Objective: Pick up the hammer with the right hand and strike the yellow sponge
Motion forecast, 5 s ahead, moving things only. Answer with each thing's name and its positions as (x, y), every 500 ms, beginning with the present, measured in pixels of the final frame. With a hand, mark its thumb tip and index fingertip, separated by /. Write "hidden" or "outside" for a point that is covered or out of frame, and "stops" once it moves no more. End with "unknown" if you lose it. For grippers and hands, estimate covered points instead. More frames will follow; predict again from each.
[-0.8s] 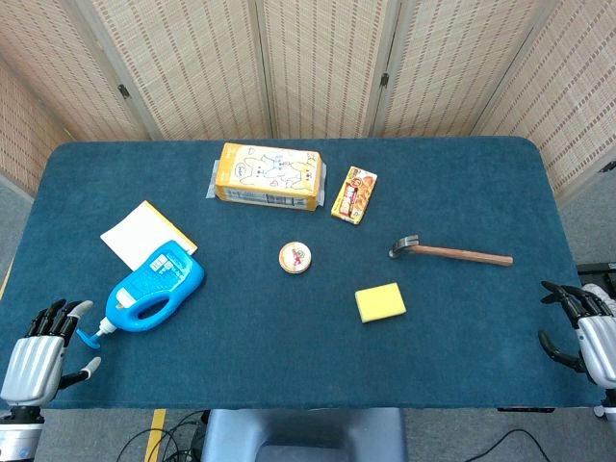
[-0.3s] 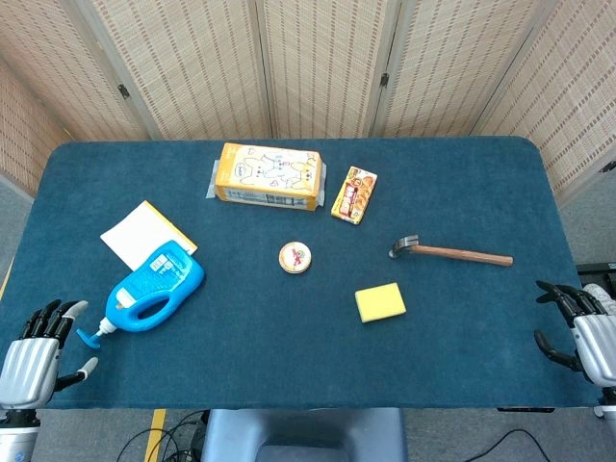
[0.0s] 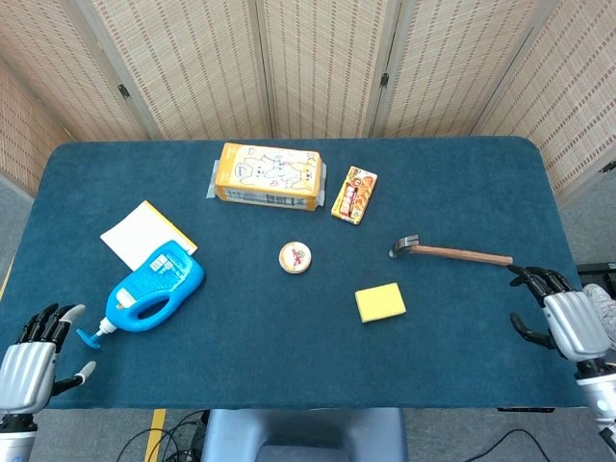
left robot hand: (94, 363)/(84, 307) (82, 371)/(69, 315) (81, 372)/(69, 316) (82, 371)/(71, 315) (79, 372)/(68, 316) (76, 373)/(64, 317) (74, 373)/(62, 317) (73, 374)/(60, 318) stops
right robot hand: (512, 315)/(510, 284) (458, 280)/(454, 253) (450, 266)/(448, 239) (432, 257)/(429, 232) (423, 258)/(420, 239) (423, 257)/(420, 242) (423, 257)/(421, 243) (423, 256)/(421, 244) (423, 254)/(420, 242) (422, 254)/(416, 242) (413, 266)/(404, 255)

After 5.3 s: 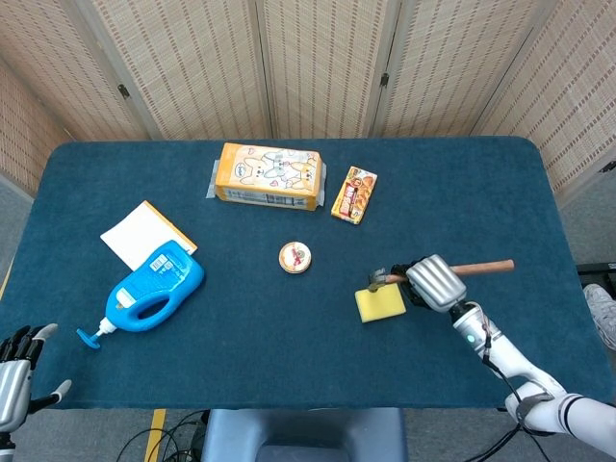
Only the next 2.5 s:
wooden-handled claw hammer: (439, 273) (439, 286) (437, 277) (437, 277) (415, 264) (401, 263)
right robot hand: (402, 284)/(393, 274) (403, 295)/(394, 286) (401, 286)/(392, 276) (403, 285)/(393, 275) (384, 269)/(376, 258) (391, 261)/(380, 226)

